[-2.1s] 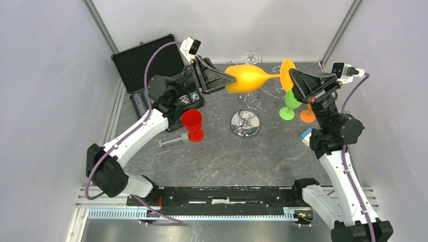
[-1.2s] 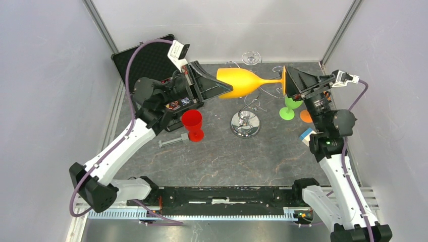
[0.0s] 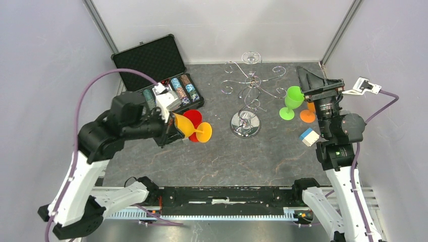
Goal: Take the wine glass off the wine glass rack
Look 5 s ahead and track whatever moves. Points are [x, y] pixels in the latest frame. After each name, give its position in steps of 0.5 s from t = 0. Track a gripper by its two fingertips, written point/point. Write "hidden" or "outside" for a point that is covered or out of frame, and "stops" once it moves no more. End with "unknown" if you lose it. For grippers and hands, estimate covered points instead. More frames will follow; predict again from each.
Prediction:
yellow plastic wine glass: [190, 128] [184, 138] [177, 144] [175, 148] stops
robot's left gripper: [185, 135]/[185, 135] [184, 142]/[184, 142] [182, 147]/[182, 147] [178, 147]/[182, 148] [173, 133]/[187, 138] [171, 120]/[191, 128] [172, 116]/[191, 125] [170, 116]/[189, 125] stops
robot's right gripper: [299, 65]/[302, 70] [295, 65]/[298, 71] [295, 66]/[298, 72] [291, 64]/[295, 70] [275, 59]/[279, 64] [264, 51]/[268, 55] [254, 60]/[258, 64] [256, 55]/[260, 59] [256, 53]/[259, 56] [258, 54]/[258, 54] [259, 51]/[259, 51]

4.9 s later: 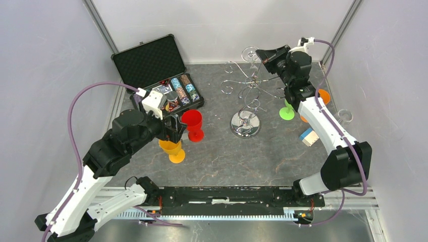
clear wine glass: [253, 65] [254, 65] [258, 60] [252, 66] [246, 63] [239, 51] [257, 25] [298, 29] [321, 70] [296, 110] [286, 123]
robot's left gripper: [167, 116]/[187, 124] [167, 116]/[187, 124] [167, 116]/[187, 124] [167, 116]/[187, 124] [167, 116]/[187, 124] [171, 112]/[190, 120] [183, 111]/[201, 119] [201, 106]/[216, 116] [226, 92]/[235, 110] [263, 111]/[266, 135] [278, 118]/[279, 138]
robot's right gripper: [259, 51]/[259, 51] [261, 51]/[261, 51] [266, 46]/[266, 46] [259, 52]/[259, 52] [253, 52]/[253, 52] [246, 37]/[246, 37] [260, 6]/[260, 6] [310, 16]/[310, 16] [338, 62]/[338, 62] [308, 101]/[308, 101] [297, 113]/[297, 113]

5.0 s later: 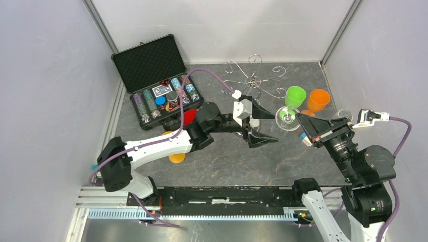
clear wine glass: [286, 123] [282, 125] [282, 124] [274, 119] [259, 101] [247, 88] [244, 88] [246, 87] [247, 85] [248, 83] [252, 80]
robot's left gripper: [277, 118]/[278, 139] [285, 120]/[285, 131] [287, 127]/[287, 129] [287, 125]/[287, 125] [262, 87]/[262, 87] [243, 71]/[243, 71] [236, 68]/[236, 69] [239, 68]/[239, 68] [238, 66]/[238, 66] [237, 62]/[237, 63] [240, 60]/[240, 60]
robot's right gripper: [297, 113]/[297, 113] [292, 115]/[292, 115] [292, 114]/[292, 114] [297, 110]/[297, 117] [285, 110]/[287, 115] [280, 106]/[280, 104] [280, 105]/[277, 102] [278, 104]/[276, 102] [278, 100]/[275, 98] [278, 95]/[275, 94] [273, 92]/[273, 91]

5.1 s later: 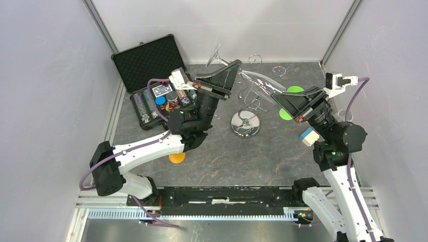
clear wine glass: [252, 80] [251, 77] [251, 57] [240, 93] [232, 123] [222, 135] [211, 140] [205, 142] stops
robot's left gripper: [240, 60]/[240, 60] [236, 65]/[238, 67] [226, 79]/[235, 93] [181, 89]/[194, 116] [149, 98]/[167, 113] [140, 107]/[162, 116] [129, 113]/[151, 119] [124, 115]/[145, 122] [123, 116]/[143, 122] [118, 119]/[138, 123] [105, 127]/[124, 127]
robot's right gripper: [273, 91]/[273, 91] [270, 86]/[270, 86] [272, 70]/[272, 70] [257, 95]/[257, 95] [247, 126]/[247, 126] [230, 137]/[230, 137] [213, 145]/[213, 145] [212, 149]/[212, 148] [206, 146]/[209, 137] [212, 132]/[220, 117] [294, 106]/[320, 96]

